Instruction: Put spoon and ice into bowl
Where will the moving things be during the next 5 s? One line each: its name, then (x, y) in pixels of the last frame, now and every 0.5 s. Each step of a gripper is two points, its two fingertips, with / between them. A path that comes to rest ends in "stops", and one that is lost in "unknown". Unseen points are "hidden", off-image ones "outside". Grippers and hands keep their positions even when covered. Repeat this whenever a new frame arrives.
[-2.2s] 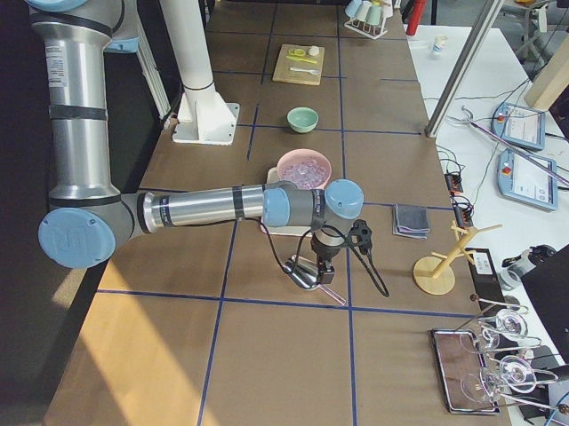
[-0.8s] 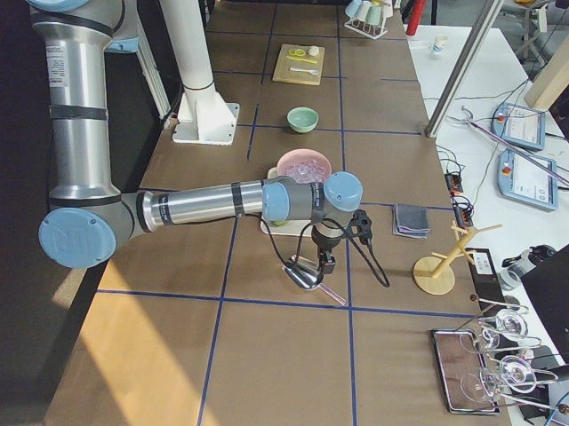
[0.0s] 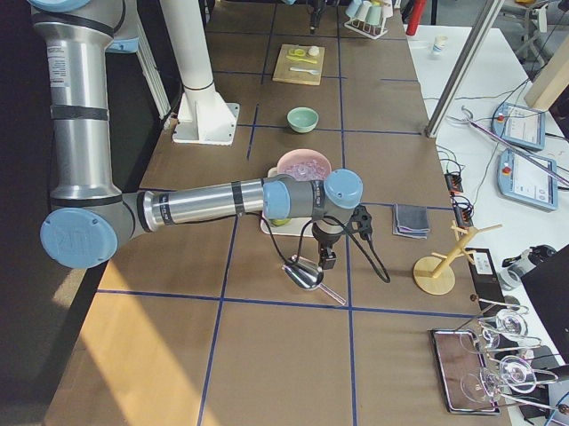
white plastic spoon: (305, 71) (305, 71) (305, 71) (305, 71) (305, 71) (305, 71) (304, 74) (300, 84) (297, 93) (298, 106) (297, 114)
robot's left gripper: (314, 30)/(310, 36) (311, 51)/(306, 59) (307, 61)/(302, 70) (307, 65)/(302, 73) (307, 67)/(302, 74) (306, 70)/(303, 74) (305, 71)/(304, 73) (306, 72)/(305, 74) (298, 94)/(297, 95) (297, 108)/(296, 109) (300, 113)/(299, 114)

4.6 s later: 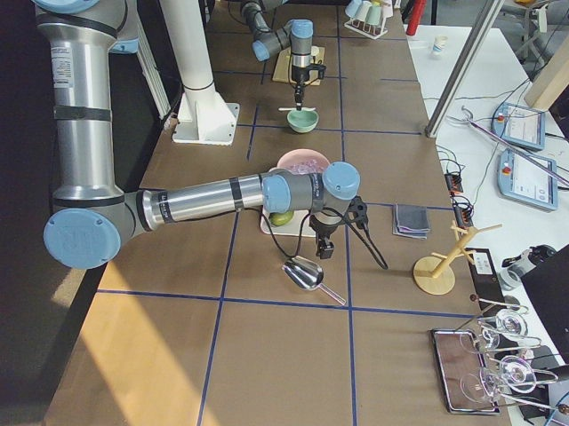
clear ice cube: (301, 171) (301, 171) (301, 171) (301, 171) (301, 171) (301, 171) (301, 170) (301, 169) (301, 167) (300, 149) (300, 122)
robot's left gripper: (298, 110)/(297, 111) (300, 113)/(299, 115) (300, 104)/(298, 111) (297, 88)/(295, 94) (296, 80)/(294, 86) (296, 80)/(294, 86) (296, 79)/(294, 86) (296, 79)/(294, 85) (296, 79)/(294, 85) (297, 75)/(295, 81) (301, 59)/(300, 65)
robot's right gripper: (312, 227)/(319, 254) (312, 226)/(319, 253) (311, 216)/(318, 242) (314, 173)/(315, 196) (308, 154)/(309, 172) (302, 155)/(304, 171) (299, 158)/(301, 174) (299, 164)/(300, 175) (299, 167)/(300, 172) (302, 144)/(303, 149) (301, 115)/(301, 120)

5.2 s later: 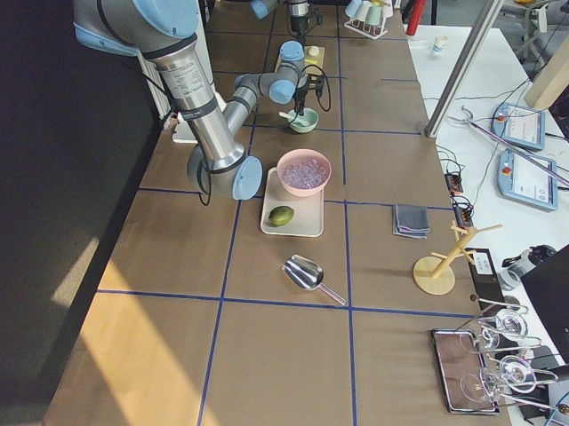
robot's left gripper: (301, 57)/(301, 63) (302, 56)/(301, 62) (302, 55)/(301, 62) (299, 51)/(298, 57) (304, 32)/(301, 39) (317, 7)/(311, 14) outside/(315, 1) outside outside stops
robot's right gripper: (302, 110)/(301, 116) (301, 110)/(300, 115) (301, 106)/(299, 116) (304, 106)/(301, 123) (314, 135)/(311, 157) (311, 200)/(314, 227) (303, 254)/(310, 283) (298, 264)/(305, 294) (295, 270)/(302, 300) (289, 272)/(295, 303) (289, 271)/(295, 301)

